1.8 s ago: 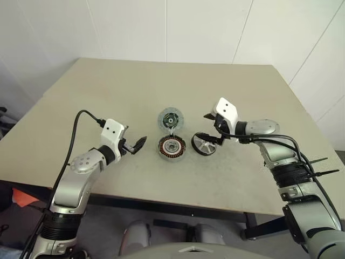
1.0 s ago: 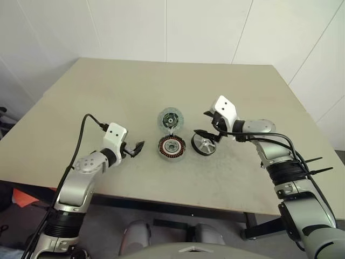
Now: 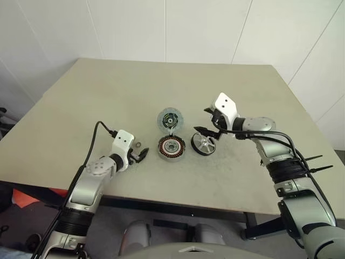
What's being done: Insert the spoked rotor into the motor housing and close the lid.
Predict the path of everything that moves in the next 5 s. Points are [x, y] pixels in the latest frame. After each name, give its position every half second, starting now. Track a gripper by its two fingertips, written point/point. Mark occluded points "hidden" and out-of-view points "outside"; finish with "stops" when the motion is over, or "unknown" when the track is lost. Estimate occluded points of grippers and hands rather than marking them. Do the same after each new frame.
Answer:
small metal bearing: [138, 145] [138, 145] [138, 145] [153, 135] [169, 134] [175, 139] [177, 142] [177, 144] stops
left gripper: [133, 139]/[149, 148] [136, 141]/[145, 146] [138, 143]/[142, 145] [152, 133]/[156, 136] [168, 132]/[171, 135] [175, 137]/[178, 140] [176, 139]/[179, 143] [176, 139]/[180, 145] [169, 136]/[176, 144] [146, 132]/[154, 138] [137, 131]/[146, 136]
right gripper: [204, 110]/[194, 127] [204, 108]/[194, 126] [205, 107]/[194, 124] [206, 105]/[195, 122] [208, 107]/[197, 123] [211, 113]/[200, 130] [211, 118]/[201, 135] [211, 117]/[201, 135] [207, 116]/[197, 135] [189, 121]/[180, 142] [178, 127]/[171, 143]

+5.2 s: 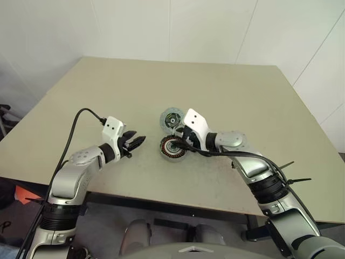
left gripper: [137, 132]/[146, 136] [137, 132]/[146, 137] [137, 133]/[146, 138] [137, 133]/[146, 137] [134, 132]/[143, 137] [131, 130]/[140, 135] [129, 130]/[138, 135] [132, 130]/[141, 135] [131, 130]/[140, 135] [133, 130]/[142, 135] [136, 129]/[144, 134]
right gripper: [176, 129]/[170, 142] [175, 137]/[174, 140] [177, 137]/[175, 140] [176, 140]/[175, 142] [176, 140]/[174, 143] [175, 141]/[173, 144] [171, 143]/[170, 146] [173, 140]/[171, 142] [173, 141]/[171, 144] [190, 136]/[187, 141] [220, 126]/[214, 135]

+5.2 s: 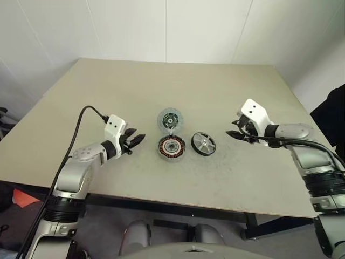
spoked rotor: [204, 144] [204, 144] [203, 145] [202, 145] [202, 144] [201, 144] [200, 145] [200, 145] [200, 145] [201, 145] [197, 142]
right gripper: [231, 122]/[225, 132] [216, 133]/[212, 144] [210, 136]/[206, 147] [209, 137]/[204, 146] [207, 137]/[203, 145] [205, 138]/[201, 144] [205, 135]/[199, 145] [202, 135]/[197, 146] [200, 138]/[195, 147] [199, 139]/[196, 144] [195, 136]/[193, 141]

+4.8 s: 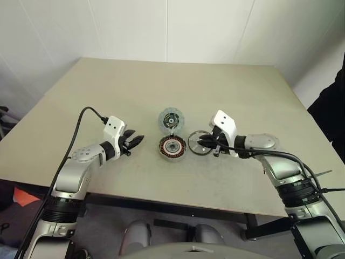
spoked rotor: [201, 143] [191, 141] [178, 141] [176, 143] [172, 144] stops
right gripper: [199, 137]/[197, 142] [189, 135]/[187, 140] [177, 134]/[175, 139] [174, 137]/[172, 142] [172, 137]/[169, 143] [172, 134]/[166, 144] [174, 133]/[171, 139] [173, 138]/[172, 141] [175, 137]/[174, 140] [183, 136]/[182, 138] [185, 153]/[184, 155]

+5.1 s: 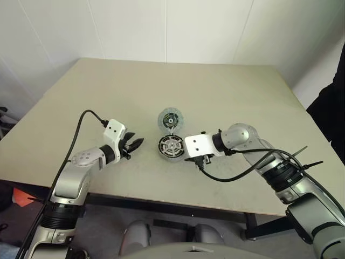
spoked rotor: [172, 146] [171, 146] [169, 146] [168, 143] [172, 142] [175, 138] [176, 134] [171, 134] [169, 132] stops
round motor housing with copper coils: [172, 148] [171, 148] [169, 147] [168, 145] [171, 145] [174, 140] [174, 136] [170, 136] [168, 134] stops
grey lid with circuit board: [171, 120] [170, 120] [169, 119] [170, 117] [180, 120] [190, 134] [198, 142] [197, 134] [193, 135] [189, 138] [189, 138]
left gripper: [135, 133]/[144, 138] [135, 133]/[144, 138] [135, 133]/[144, 138] [136, 133]/[144, 138] [136, 134]/[144, 139] [139, 138]/[147, 143] [140, 142]/[150, 146] [139, 142]/[148, 146] [137, 140]/[146, 144] [136, 137]/[145, 141] [134, 136]/[143, 140]
right gripper: [185, 158]/[184, 160] [183, 160]/[182, 163] [176, 153]/[184, 163] [173, 151]/[186, 162] [176, 145]/[187, 157] [175, 142]/[178, 150] [172, 139]/[170, 144] [164, 135]/[162, 138] [157, 129]/[155, 132] [148, 125]/[146, 128] [177, 95]/[165, 109]

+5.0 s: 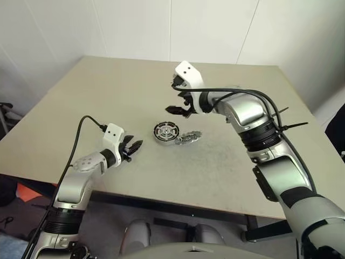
grey lid with circuit board: [189, 138] [189, 136] [189, 134] [187, 131] [181, 124] [182, 126] [183, 128] [182, 128] [176, 125] [169, 126] [167, 127]
right gripper: [177, 95]/[165, 109] [184, 103]/[178, 113] [181, 117]/[178, 124] [176, 127]/[176, 132] [167, 123]/[166, 127] [176, 121]/[175, 124] [197, 115]/[196, 118] [193, 129]/[192, 131] [179, 123]/[178, 126] [165, 123]/[164, 126] [162, 125]/[161, 128]

